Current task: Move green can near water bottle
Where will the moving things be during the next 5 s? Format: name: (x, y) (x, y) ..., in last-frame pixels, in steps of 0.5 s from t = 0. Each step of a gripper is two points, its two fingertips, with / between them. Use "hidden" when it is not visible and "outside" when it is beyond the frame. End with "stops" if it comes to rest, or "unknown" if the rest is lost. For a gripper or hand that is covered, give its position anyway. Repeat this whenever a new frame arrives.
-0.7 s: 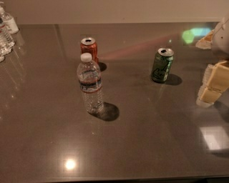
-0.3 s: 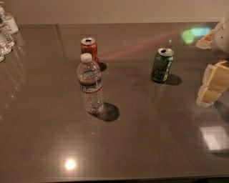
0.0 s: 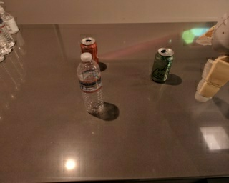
green soda can: (162, 65) (162, 65) (162, 65) (162, 65) (162, 65) (162, 65) (162, 65) (161, 64) (159, 65) (148, 66) (134, 69)
robot gripper: (200, 99)/(198, 42) (194, 88)/(197, 37) (185, 79)/(193, 34) (175, 73)/(187, 33) (167, 70)/(182, 35) (161, 69)/(177, 39) (158, 67)/(171, 45) (156, 65)/(165, 49) (153, 64)/(162, 49) (143, 66)/(150, 50) (129, 70)/(135, 53)

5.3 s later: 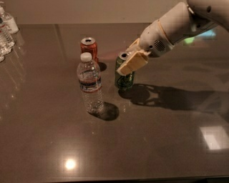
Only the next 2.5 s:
green soda can: (125, 71) (119, 79) (116, 86) (115, 91) (115, 92) (115, 94)
robot gripper: (120, 72)/(126, 55) (113, 81)/(119, 63) (110, 89)/(115, 70) (109, 95)/(113, 74) (109, 97)/(112, 76) (109, 98)/(112, 76)

